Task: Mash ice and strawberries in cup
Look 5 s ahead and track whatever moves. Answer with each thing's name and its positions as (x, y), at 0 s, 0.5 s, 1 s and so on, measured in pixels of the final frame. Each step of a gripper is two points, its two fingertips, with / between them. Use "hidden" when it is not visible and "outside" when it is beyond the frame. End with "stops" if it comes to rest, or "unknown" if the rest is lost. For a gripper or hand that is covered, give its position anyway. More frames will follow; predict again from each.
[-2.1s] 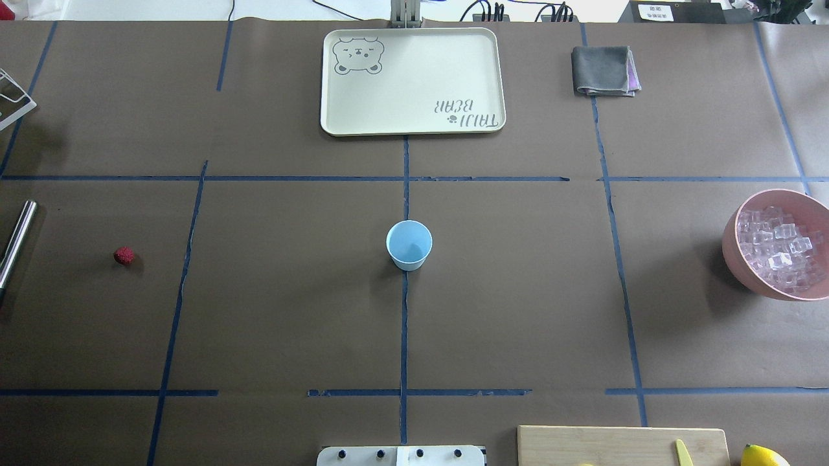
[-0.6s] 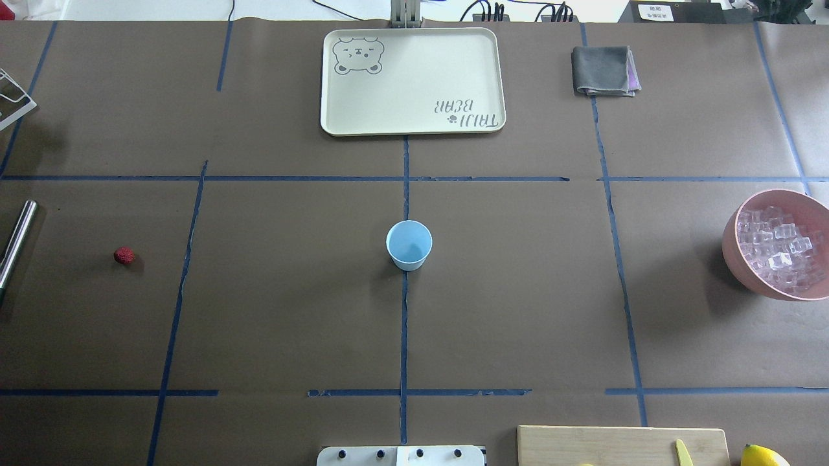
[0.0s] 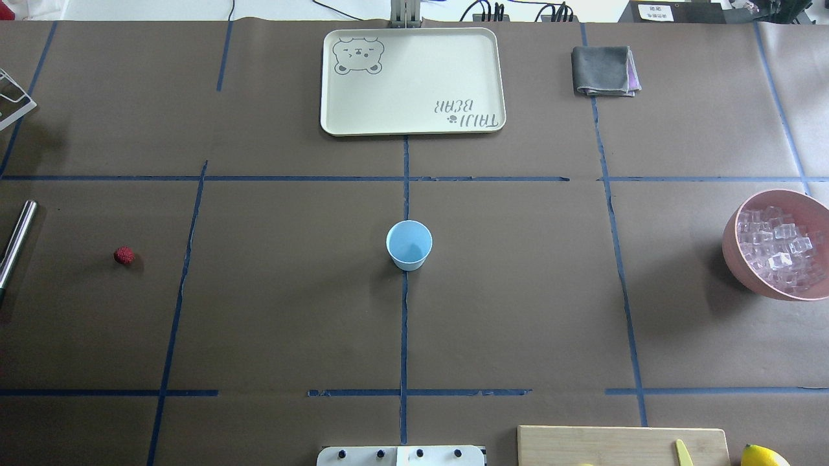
clear ice cube: (780, 260) (780, 260) (780, 260) (780, 260) (780, 260) (780, 260) (780, 260) (780, 264) (795, 248) (730, 212) (607, 206)
robot's right gripper: outside outside (813, 214)/outside (788, 247)/outside (770, 250)/(816, 253) (760, 256)/(804, 257) (759, 264)/(795, 265) (768, 264)/(780, 264) (784, 244)/(796, 245) (751, 207)/(763, 209) (576, 199)/(589, 201)

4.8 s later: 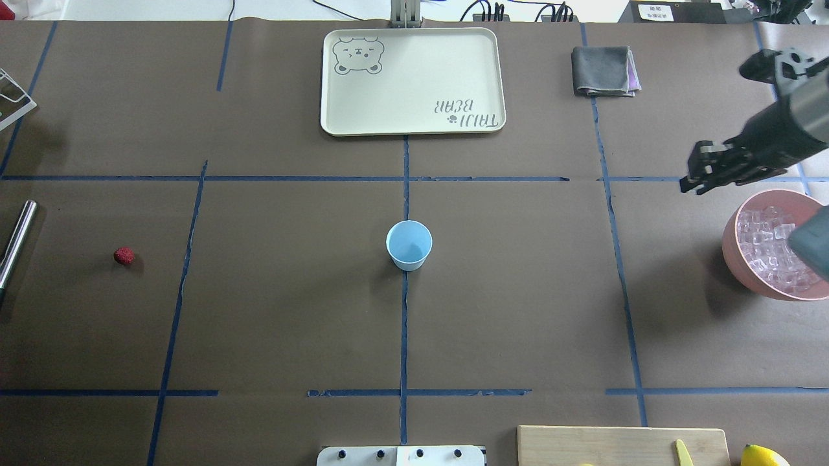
clear ice cube: (690, 192) (514, 223) (421, 246) (407, 250) (408, 240) (409, 239) (411, 242) (413, 246) stops
robot's right gripper: (673, 189)/(685, 191) (480, 222)/(493, 225) (409, 247)/(422, 249) (402, 248)/(415, 250) (399, 237)/(411, 239) (399, 233)/(412, 235) (385, 229)/(425, 236) (386, 224)/(427, 231) (393, 196)/(447, 207) (502, 167)/(558, 174) (666, 158)/(722, 158)

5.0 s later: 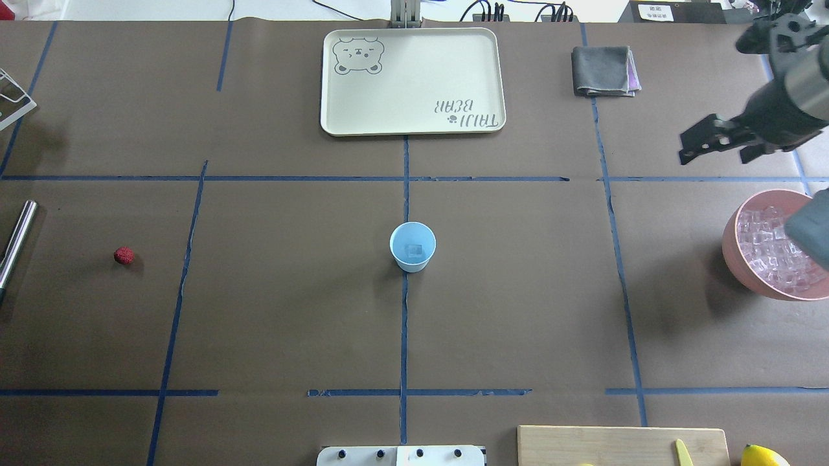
clear ice cube: hidden (800, 245) (800, 245) (800, 245) (800, 245) (800, 245) (800, 245) hidden (815, 216) (677, 209) (520, 201)
robot's right gripper: (682, 160)/(738, 159) (786, 192)/outside (782, 201)/outside (775, 232)/(827, 226) (778, 242)/(828, 237) (779, 245)/(820, 241) (782, 248)/(811, 244) (810, 240)/(823, 239) (812, 217)/(826, 216) (692, 164)/(706, 163) (501, 180)/(515, 182)

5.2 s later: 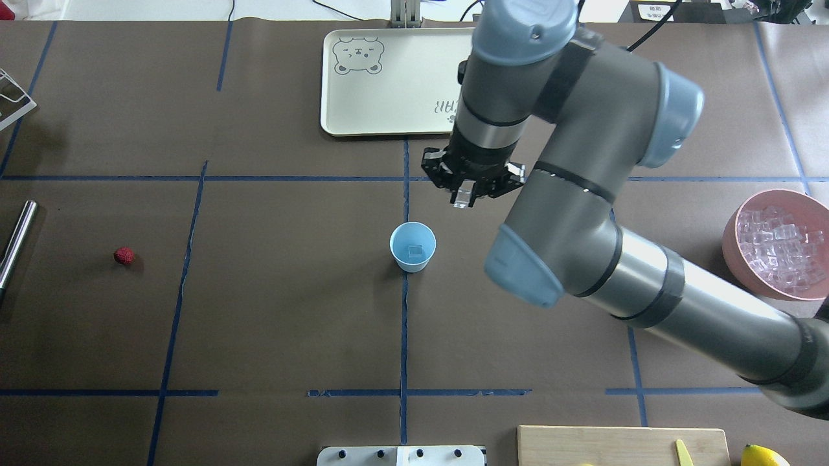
clear ice cube: (462, 198) (442, 209) (421, 221) (411, 229) (410, 233) (409, 237) (407, 255) stops
robot's right gripper: (456, 198)/(470, 201) (406, 217)/(419, 220) (405, 225)/(417, 227) (406, 229)/(419, 231) (405, 232)/(421, 234) (399, 230)/(421, 233) (390, 224)/(429, 230) (383, 216)/(436, 224) (481, 187)/(536, 194) (658, 181)/(715, 180) (736, 203)/(793, 200)

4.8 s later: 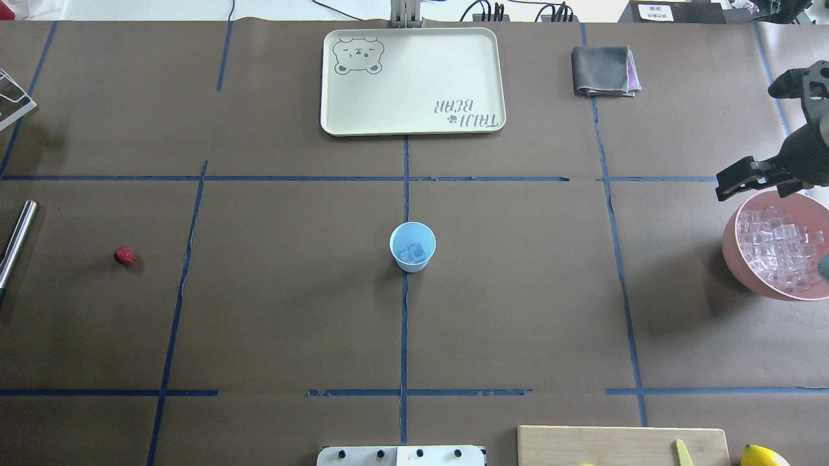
clear ice cube: (785, 232) (785, 232) (785, 232) (785, 232) (785, 232) (785, 232) (786, 231) (797, 215) (714, 194) (581, 189) (444, 221)
robot's right gripper: (715, 194)/(771, 190) (748, 212)/(803, 207) (769, 229)/(822, 220) (770, 232)/(822, 224) (766, 233)/(815, 225) (759, 235)/(805, 229) (765, 236)/(797, 231) (787, 216)/(798, 215) (767, 180)/(780, 180) (563, 181)/(576, 182) (433, 221)/(446, 223)

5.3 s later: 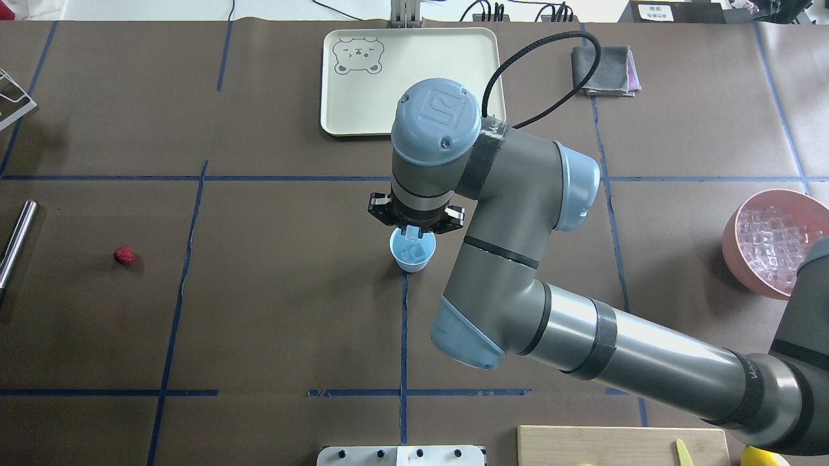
clear ice cube: (412, 233) (412, 235) (413, 236) (414, 245) (414, 256) stops
robot's left gripper: outside outside outside outside outside outside outside outside/(52, 195) (72, 229)/(121, 223) (88, 242)/(136, 237) (94, 253)/(142, 249)
robot's right gripper: (407, 230)/(419, 232) (405, 231)/(418, 233) (408, 232)/(420, 234) (406, 232)/(422, 235) (390, 227)/(438, 235) (386, 226)/(439, 234) (386, 210)/(441, 220) (412, 188)/(467, 198) (478, 184)/(533, 189) (599, 159)/(654, 155) (709, 135)/(763, 127)

